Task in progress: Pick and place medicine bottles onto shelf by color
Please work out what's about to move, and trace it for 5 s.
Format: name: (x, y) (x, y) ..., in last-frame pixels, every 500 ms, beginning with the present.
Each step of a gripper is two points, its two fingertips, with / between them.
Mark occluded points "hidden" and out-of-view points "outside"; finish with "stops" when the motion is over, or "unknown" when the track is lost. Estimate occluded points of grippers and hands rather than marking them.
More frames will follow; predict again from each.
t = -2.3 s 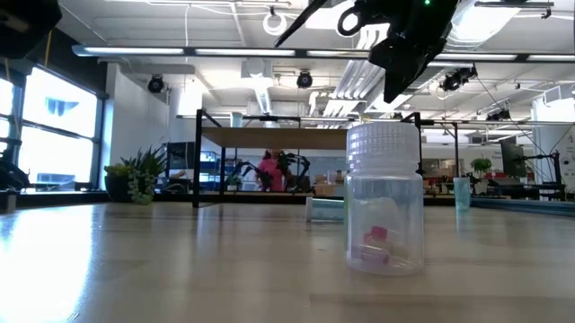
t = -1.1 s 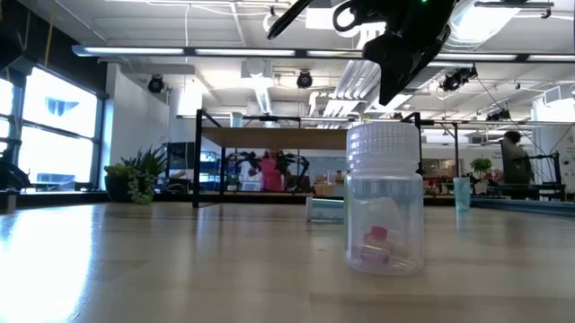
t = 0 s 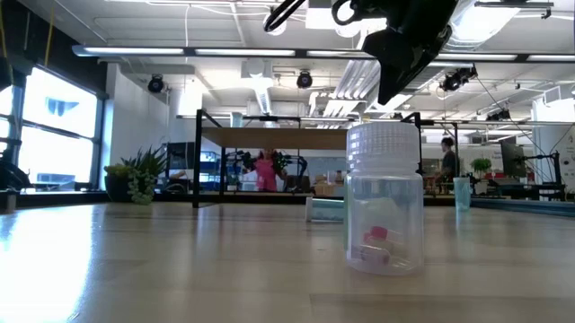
white translucent bottle: hidden hidden (56, 59) (234, 27) (248, 35) (262, 43) (272, 67) (273, 103) (272, 116) (273, 120) (273, 123)
robot's left gripper: outside outside (97, 57)/(43, 38) (242, 22)/(238, 16) (253, 8)/(257, 6) (260, 22)/(266, 21) (275, 64)/(279, 65) (274, 97)/(275, 96) (277, 112)/(280, 111) (275, 121)/(279, 120) (275, 121)/(279, 120)
robot's right gripper: (382, 104)/(391, 98) (384, 102)/(392, 96) (387, 99)/(394, 93) (383, 97)/(391, 92) (372, 95)/(381, 92) (369, 94)/(379, 92) stops

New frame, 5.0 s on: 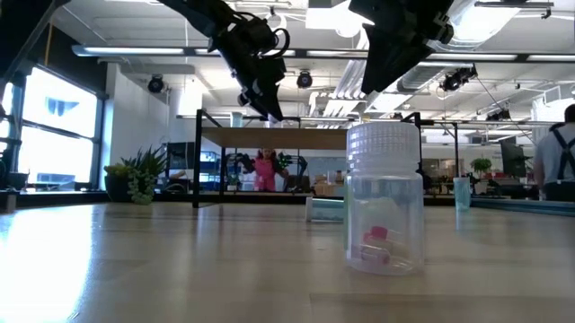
robot's left gripper: (275, 121)/(279, 120) (275, 120)/(281, 119) (276, 112)/(283, 110) (274, 90)/(280, 86) (274, 79)/(277, 70) (275, 78)/(276, 68) (282, 77)/(282, 66) (250, 70)/(245, 57) (219, 68)/(210, 51) (205, 75)/(193, 57) (196, 67)/(181, 45)
robot's right gripper: (366, 93)/(377, 92) (366, 94)/(377, 92) (366, 94)/(377, 92) (368, 95)/(379, 94) (374, 97)/(384, 97) (379, 94)/(388, 94) (391, 88)/(399, 90) (391, 88)/(399, 89) (385, 94)/(392, 94) (369, 123)/(372, 121) (319, 123)/(317, 127)

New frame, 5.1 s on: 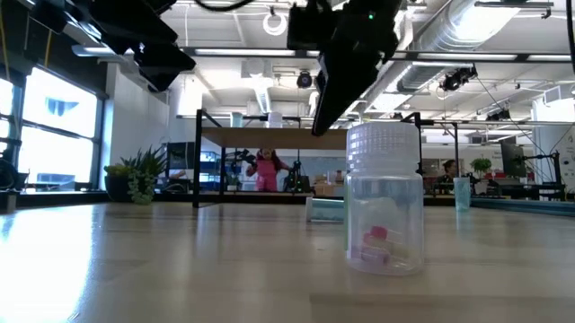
teal translucent bottle: (332, 210) (332, 210) (332, 210) (332, 210) (333, 206) (331, 169) (318, 91) (286, 26) (273, 2) hidden hidden
robot's left gripper: (193, 64)/(176, 41) (185, 58)/(165, 32) (185, 58)/(165, 32) (185, 58)/(165, 33) (186, 57)/(165, 33) (186, 58)/(165, 33) (190, 62)/(173, 39) (218, 54)/(206, 40) (263, 31)/(256, 17) outside outside
robot's right gripper: (319, 135)/(316, 138) (308, 181)/(307, 180) (313, 210)/(311, 206) (315, 217)/(315, 214) (316, 216)/(316, 214) (318, 181)/(317, 180) (305, 87)/(306, 89) (270, 17)/(273, 22) outside outside outside

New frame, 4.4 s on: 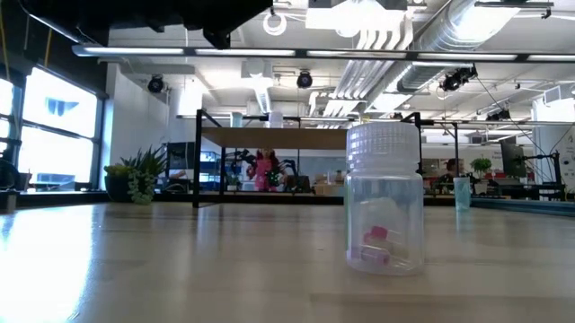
teal translucent bottle: hidden hidden hidden hidden (267, 6) (252, 49) (245, 72) (245, 75) (248, 70) (252, 65) (252, 65)
robot's left gripper: outside outside outside outside (272, 3)/outside (261, 63)/(259, 58) (248, 94)/(246, 89) (249, 95)/(247, 90) (257, 77)/(255, 71) stops
robot's right gripper: outside outside outside outside outside outside (249, 20)/(256, 38) (241, 43)/(249, 59) (241, 43)/(248, 58) (243, 47)/(247, 55) (244, 47)/(247, 55)

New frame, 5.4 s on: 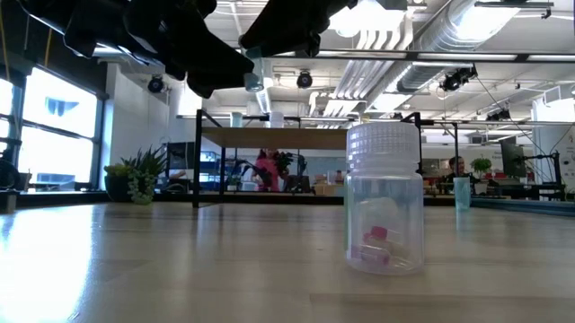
teal translucent bottle: (252, 66) (271, 39) (300, 10) (314, 13) (316, 46) (319, 80) (322, 114) (322, 110) (322, 113) (323, 119) (324, 122)
robot's left gripper: (258, 81)/(253, 70) (257, 77)/(255, 69) (255, 76)/(252, 67) (255, 77)/(252, 68) (254, 78)/(251, 70) (253, 82)/(250, 73) (253, 83)/(249, 76) (249, 91)/(245, 84) (252, 85)/(249, 78) stops
robot's right gripper: (245, 47)/(248, 55) (265, 21)/(268, 29) outside (313, 1)/(319, 4) (314, 60)/(320, 62) (311, 97)/(318, 98) (315, 108)/(322, 108) (317, 107)/(324, 107) (319, 105)/(326, 106) (317, 111)/(324, 112) (318, 117)/(325, 118)

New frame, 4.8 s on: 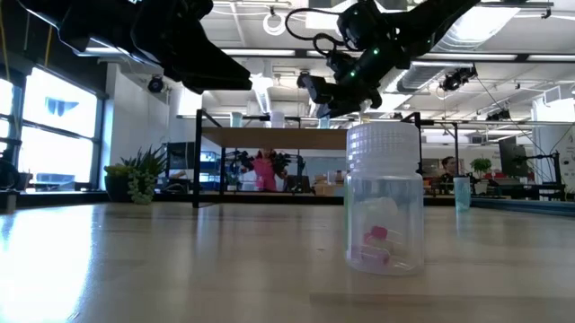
robot's left gripper: (252, 85)/(249, 78) (252, 85)/(249, 78) (252, 86)/(249, 78) (252, 86)/(249, 78) (244, 102)/(240, 97) (227, 98)/(222, 87) (179, 104)/(169, 87) (113, 127)/(92, 105) (3, 123)/outside outside outside
robot's right gripper: (318, 117)/(325, 118) (318, 117)/(325, 118) (316, 117)/(327, 118) (316, 107)/(330, 109) (324, 86)/(337, 89) (336, 87)/(346, 94) (332, 101)/(340, 107) (333, 113)/(342, 119) stops

